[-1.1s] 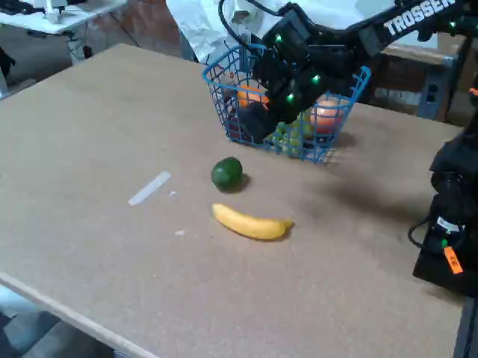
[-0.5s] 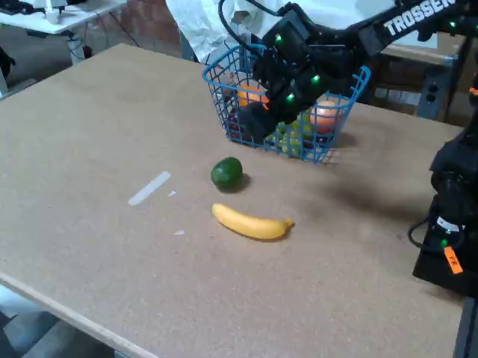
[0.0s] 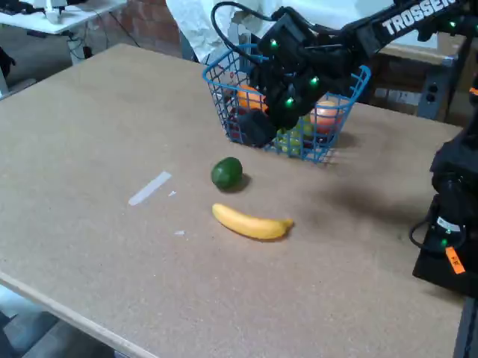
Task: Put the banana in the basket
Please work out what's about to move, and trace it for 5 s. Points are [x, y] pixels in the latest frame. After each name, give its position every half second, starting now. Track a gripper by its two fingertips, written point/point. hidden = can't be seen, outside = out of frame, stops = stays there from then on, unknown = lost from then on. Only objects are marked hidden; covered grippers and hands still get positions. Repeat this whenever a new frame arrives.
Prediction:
yellow banana: [251, 225] [251, 225] [251, 225] [251, 225] [251, 225] [251, 225] [252, 225] [255, 219] [234, 178] [232, 68] [268, 34]
gripper: [248, 139]/[256, 134] [239, 154]/[256, 140] [245, 179]/[267, 161] [239, 216]/[262, 196] [235, 231]/[258, 210] [236, 239]/[258, 218] [239, 242]/[258, 224] [248, 233]/[249, 232] [226, 191]/[227, 190] [221, 71]/[223, 70] [274, 20]/[275, 19]

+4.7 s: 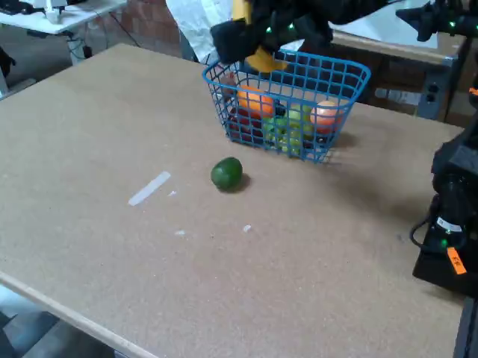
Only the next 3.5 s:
yellow banana: [252, 42] [282, 26] [290, 24] [286, 32] [289, 35] [289, 69] [288, 121] [289, 123]
gripper: [244, 38]/[245, 37] [294, 5]/[296, 5] [281, 21]/[283, 21] [275, 30]/[277, 30] [281, 36]/[283, 36] stops

